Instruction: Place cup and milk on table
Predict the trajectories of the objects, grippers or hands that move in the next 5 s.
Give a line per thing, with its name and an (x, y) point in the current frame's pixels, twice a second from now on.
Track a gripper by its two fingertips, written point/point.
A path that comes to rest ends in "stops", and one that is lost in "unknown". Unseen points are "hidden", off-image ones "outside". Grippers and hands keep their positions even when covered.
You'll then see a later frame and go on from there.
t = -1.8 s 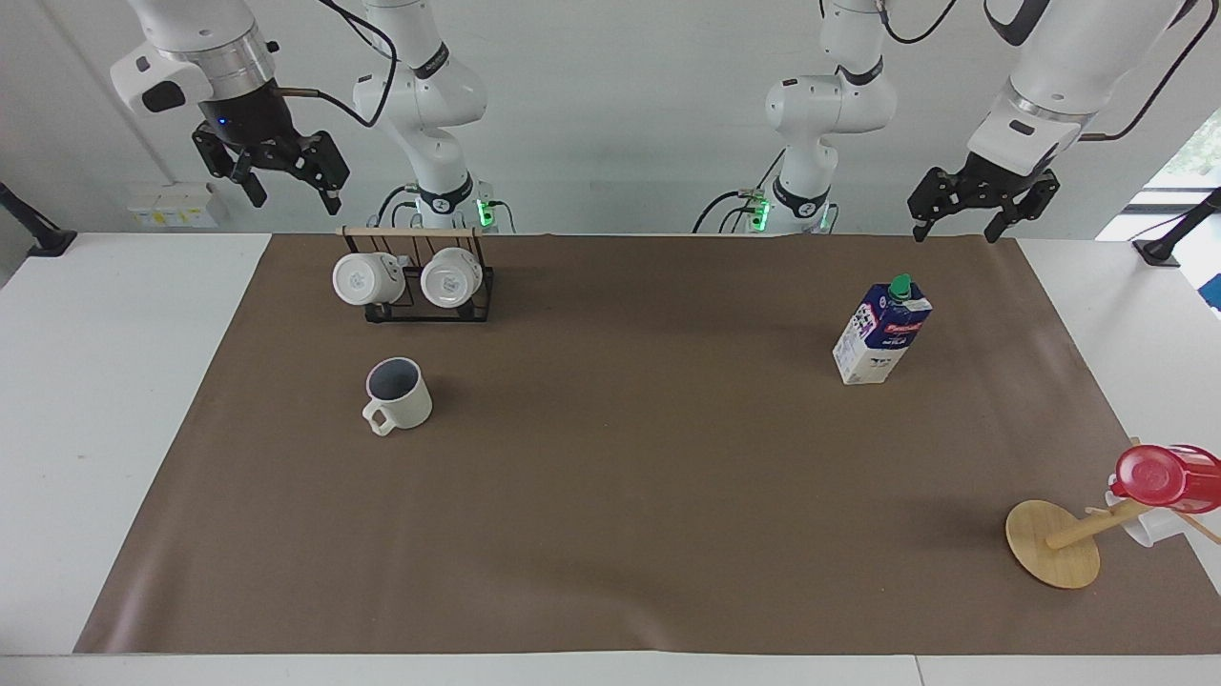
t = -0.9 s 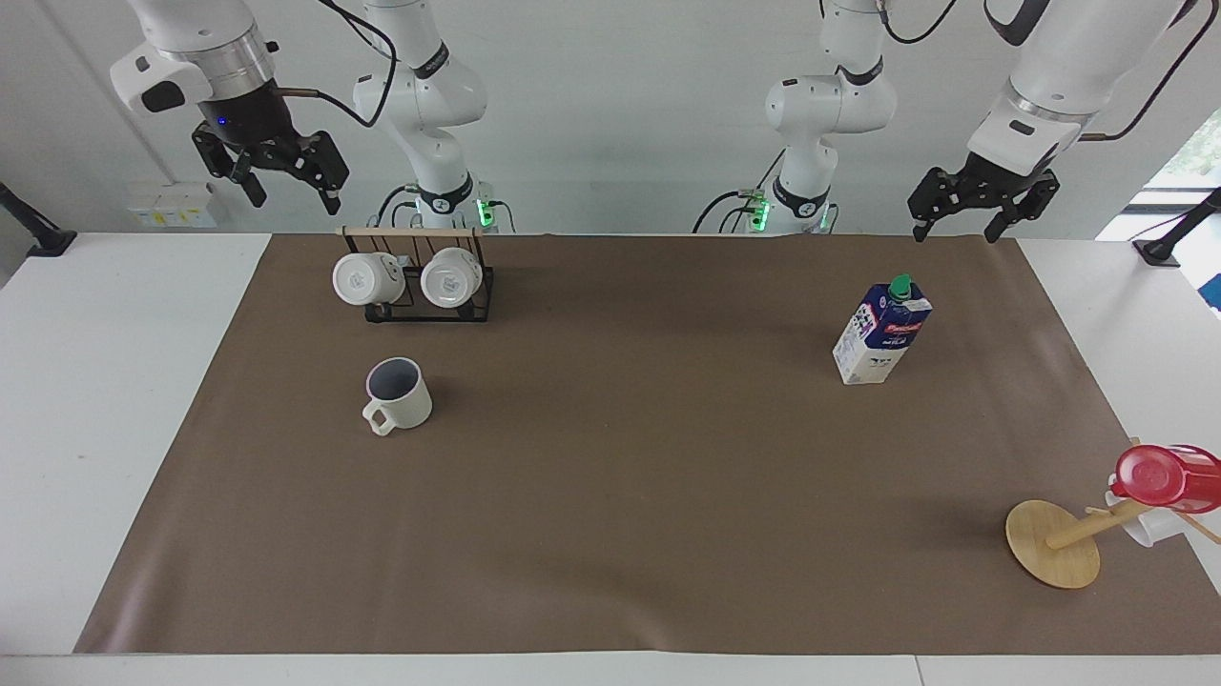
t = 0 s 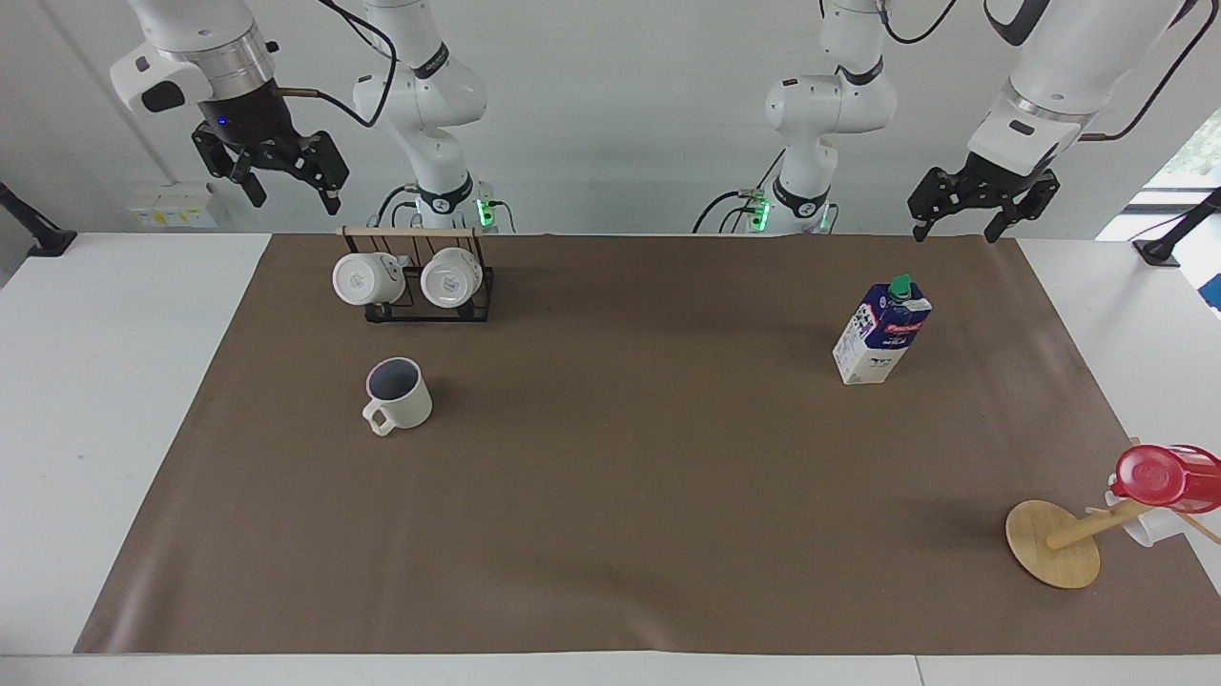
white mug with dark interior: (397, 394) (397, 394) (397, 394) (397, 394) (397, 394) (397, 394) (397, 396) (393, 395) (397, 378) (459, 360) (521, 348)
robot's right gripper: (262, 202)/(332, 210) (265, 203)/(334, 211) (293, 247)/(360, 253) (362, 323)/(424, 324) (388, 376)/(444, 376) (394, 385)/(447, 385) (407, 391)/(436, 392) (421, 394)/(423, 394) (422, 376)/(425, 376) (480, 353)/(483, 353) (547, 340)/(549, 340)

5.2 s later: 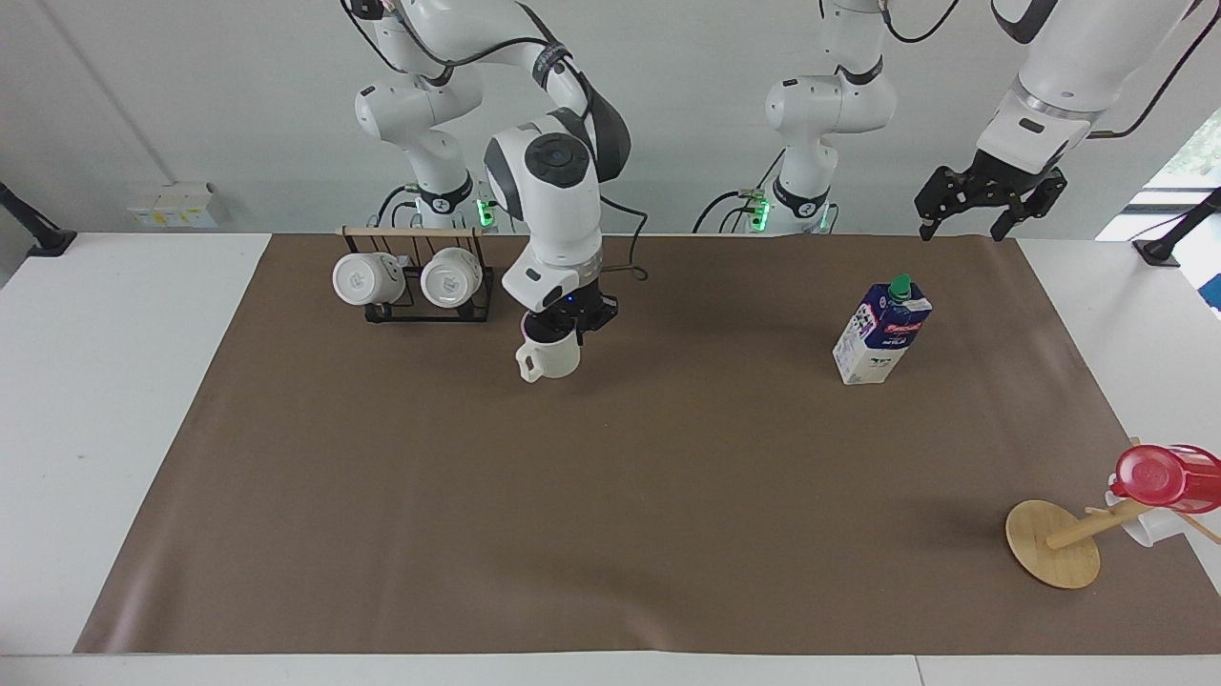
white mug with dark interior: (549, 347) (592, 355) (599, 356) stops
robot's left gripper: (930, 236)/(996, 235) (931, 240)/(996, 238) (912, 265)/(973, 264) (897, 281)/(955, 279) (884, 290)/(942, 289) (875, 297)/(931, 296) (873, 298)/(929, 297) (873, 299)/(925, 298) (877, 302)/(918, 301) stops
robot's right gripper: (576, 343)/(578, 343) (620, 353)/(623, 353) (623, 356)/(625, 356) (624, 355)/(627, 355) (612, 355)/(639, 355) (600, 349)/(652, 347) (529, 320)/(587, 319) (414, 296)/(476, 298) (343, 275)/(403, 283) (280, 268)/(339, 275) (254, 252)/(316, 258)

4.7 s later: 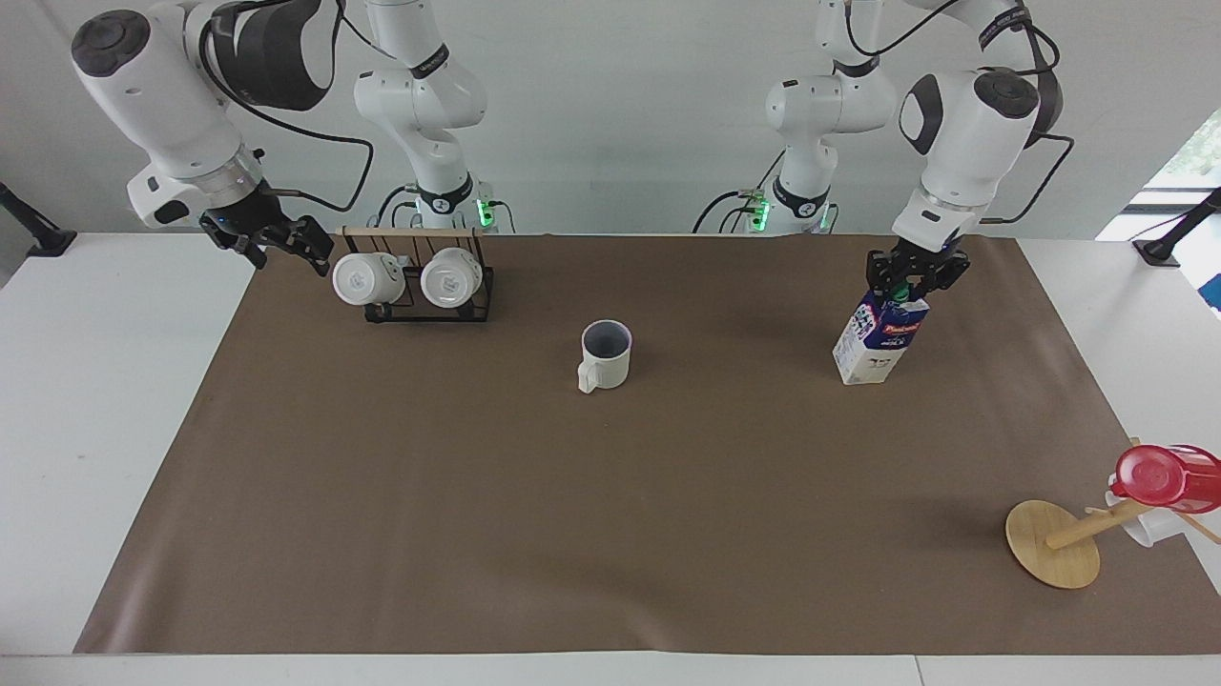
blue and white milk carton: (879, 333) (860, 330) (830, 325) (783, 321) (742, 326) (712, 337) (700, 341) stops
robot's left gripper: (881, 303)/(914, 303) (880, 298)/(913, 297) (825, 288)/(859, 286) (782, 283)/(815, 282) (730, 290)/(762, 288) (705, 305)/(737, 303) (695, 310)/(727, 308) (685, 311)/(717, 309) (677, 313)/(718, 310) (672, 306)/(728, 301) (723, 281)/(783, 270)
robot's right gripper: (264, 264)/(323, 271) (247, 232)/(312, 238) (235, 194)/(306, 199) (245, 186)/(316, 191) stops

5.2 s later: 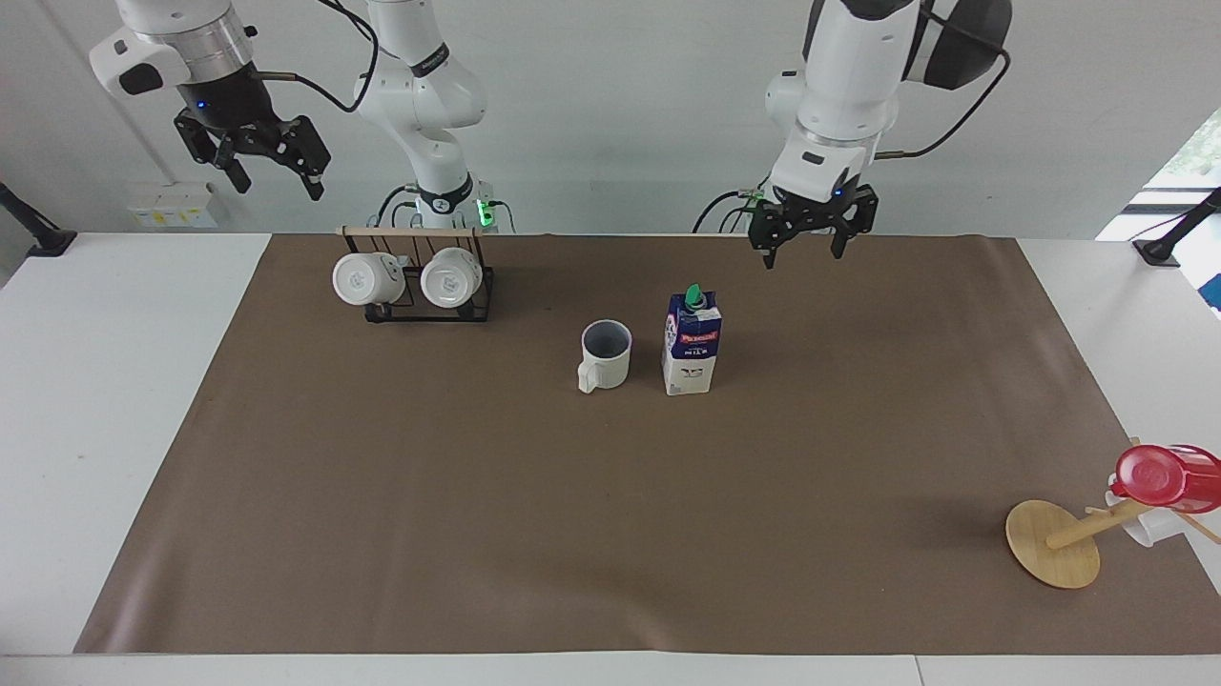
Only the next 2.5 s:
robot's left gripper: (770, 265)/(832, 255) (870, 247)/(933, 236) (909, 243)/(972, 239) (925, 244)/(987, 238) stops

